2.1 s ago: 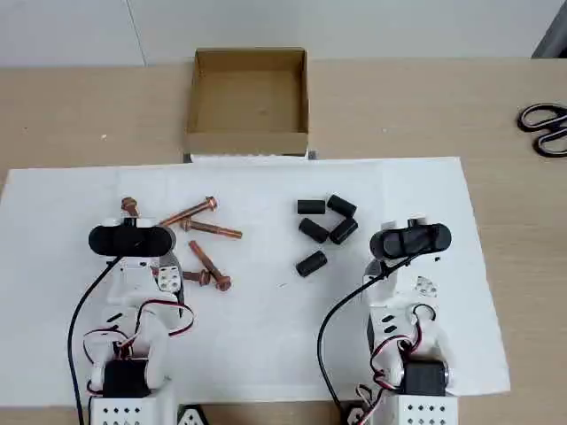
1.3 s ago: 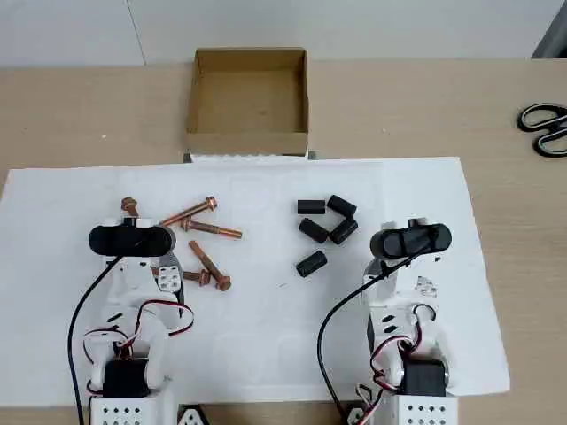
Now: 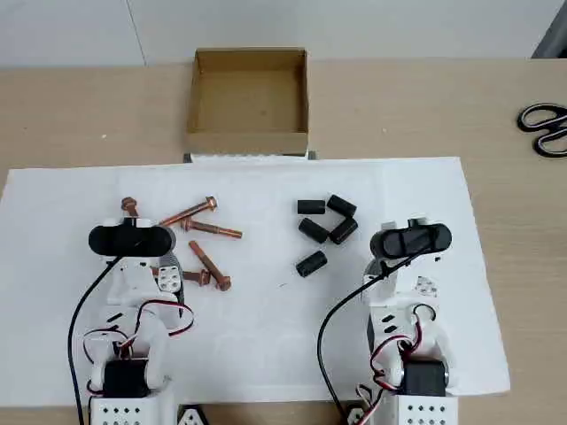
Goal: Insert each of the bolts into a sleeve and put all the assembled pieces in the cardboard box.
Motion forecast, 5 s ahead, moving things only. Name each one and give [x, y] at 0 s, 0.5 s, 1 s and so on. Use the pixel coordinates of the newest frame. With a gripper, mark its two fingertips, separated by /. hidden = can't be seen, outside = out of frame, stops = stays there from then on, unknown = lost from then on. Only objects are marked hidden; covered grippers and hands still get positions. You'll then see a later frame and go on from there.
left gripper: [152, 232]/[159, 232] [152, 232]/[159, 232] [152, 232]/[159, 232] [152, 232]/[159, 232] [152, 232]/[159, 232] [152, 232]/[159, 232] [159, 230]/[166, 229] [158, 229]/[166, 229] [151, 231]/[159, 231] [144, 234]/[152, 235] [140, 240]/[147, 240]
right gripper: [382, 251]/[389, 250] [382, 251]/[389, 250] [382, 251]/[389, 250] [382, 251]/[389, 250] [382, 251]/[389, 250] [385, 251]/[392, 250] [395, 253]/[402, 252] [396, 255]/[403, 255] [388, 257]/[395, 258] [373, 258]/[381, 260] [349, 258]/[358, 260]

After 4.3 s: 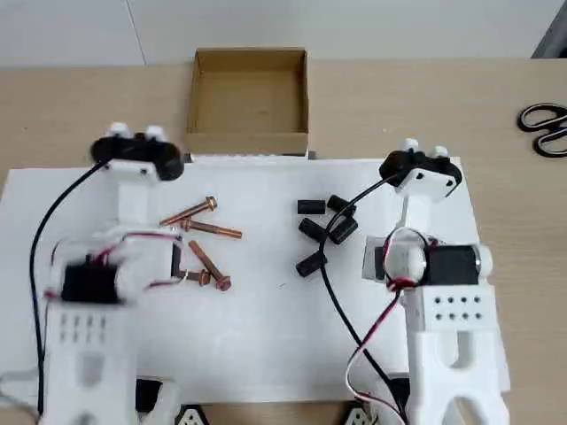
black sleeve: [311, 263] [311, 263] [311, 263] [311, 263] [311, 264] [311, 265] [311, 267] [312, 269] [325, 265] [347, 260] [376, 263]
left gripper: [146, 232]/[154, 233] [142, 238]/[149, 238] [137, 244]/[145, 243] [135, 247]/[142, 246] [135, 247]/[142, 246] [135, 247]/[142, 246] [135, 247]/[142, 246] [135, 247]/[142, 246] [130, 239]/[137, 239] [122, 229]/[131, 228] [118, 231]/[138, 225]
right gripper: [383, 259]/[390, 260] [359, 258]/[367, 260] [334, 258]/[345, 260] [317, 257]/[330, 262] [310, 255]/[327, 265] [303, 253]/[324, 268] [304, 256]/[323, 268] [305, 259]/[323, 267] [318, 256]/[336, 262] [339, 252]/[357, 257] [368, 254]/[387, 261]

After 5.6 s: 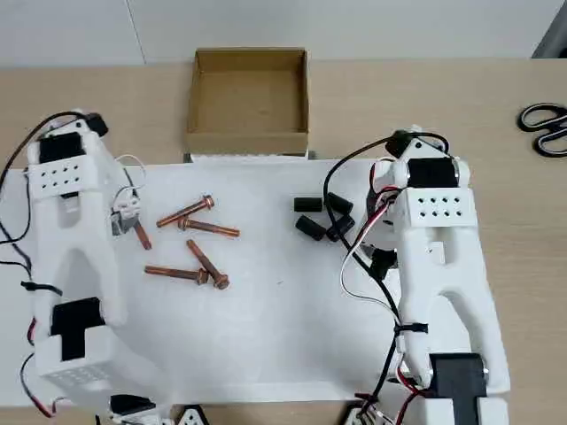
copper bolt: [136, 224] [136, 224] [136, 224] [136, 224] [135, 223] [135, 222] [133, 218] [114, 195] [105, 170] [131, 176] [176, 190]
black sleeve: [380, 264] [380, 264] [380, 264] [380, 264] [380, 266] [380, 267] [377, 262] [372, 253] hidden hidden hidden
left gripper: [110, 231]/[136, 213] [111, 225]/[137, 211] [116, 225]/[142, 211] [121, 225]/[143, 213] [123, 219]/[139, 211] [125, 215]/[136, 210] [123, 209]/[134, 205] [105, 185]/[117, 180] [97, 158]/[110, 154] [123, 163]/[138, 160] [167, 179]/[184, 174]
right gripper: [372, 255]/[391, 262] [372, 255]/[391, 262] [372, 255]/[391, 262] [372, 255]/[391, 262] [372, 257]/[391, 264] [372, 259]/[391, 265] [369, 253]/[388, 259] [353, 239]/[373, 243] [336, 235]/[357, 236] [328, 244]/[348, 240] [298, 244]/[318, 236]

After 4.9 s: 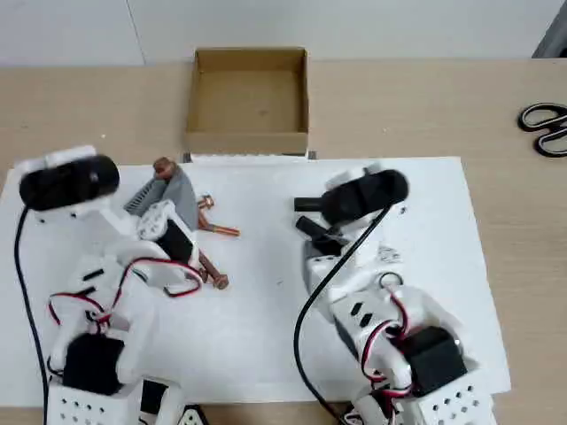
copper bolt: [167, 188] [214, 200] [226, 205] [228, 205] [233, 212] [241, 226] [248, 241] hidden hidden hidden hidden
left gripper: [158, 176]/[175, 171] [206, 189]/[224, 184] [219, 195]/[237, 189] [220, 195]/[239, 190] [226, 203]/[244, 199] [233, 218]/[250, 217] [240, 234]/[257, 237] [231, 234]/[255, 246] [219, 229]/[252, 251] [152, 220]/[171, 222] [133, 238]/[141, 238]
right gripper: [309, 242]/[330, 235] [253, 254]/[271, 243] [248, 257]/[266, 246] [246, 256]/[263, 246] [247, 257]/[265, 247] [247, 258]/[265, 247] [246, 258]/[264, 247] [246, 257]/[264, 247] [245, 257]/[263, 246] [267, 246]/[285, 237] [291, 205]/[309, 198]

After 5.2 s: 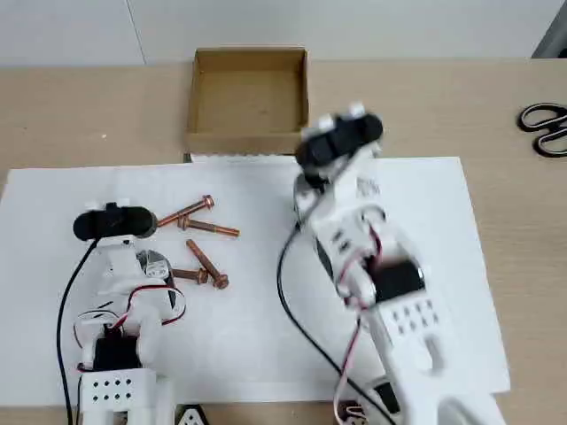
copper bolt: hidden [276, 97] [274, 93] hidden hidden [284, 115] hidden hidden [284, 115] stops
right gripper: [297, 182]/[315, 176] [274, 115]/[291, 111] [267, 99]/[283, 95] [269, 108]/[290, 102] [277, 124]/[299, 118] [292, 163]/[312, 155] [309, 198]/[326, 185] [319, 205]/[334, 188] [330, 212]/[342, 192] [332, 212]/[343, 194] [335, 213]/[345, 196]

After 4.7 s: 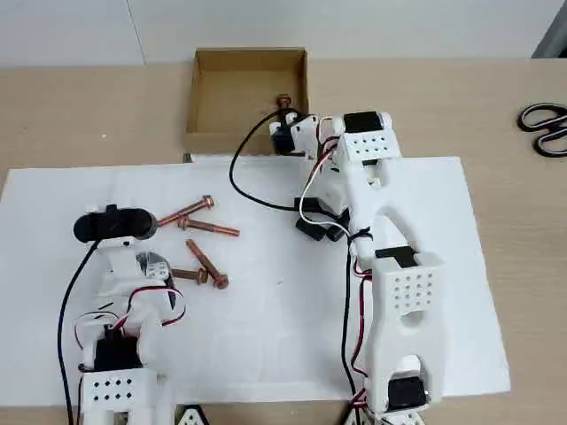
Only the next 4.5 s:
black sleeve: [338, 204] [341, 206] [353, 207] [381, 224] [409, 274] [417, 297] stops
left gripper: [142, 251]/[149, 251] [142, 251]/[149, 251] [138, 242]/[152, 242] [131, 232]/[157, 234] [131, 255]/[156, 269] [140, 268]/[150, 292] [163, 269]/[163, 296] [174, 268]/[172, 294] [180, 266]/[178, 291] [187, 265]/[184, 289]
right gripper: [333, 212]/[344, 195] [337, 214]/[345, 198] [350, 214]/[356, 198] [379, 231]/[382, 216] [407, 281]/[410, 265] [414, 303]/[419, 288] stops

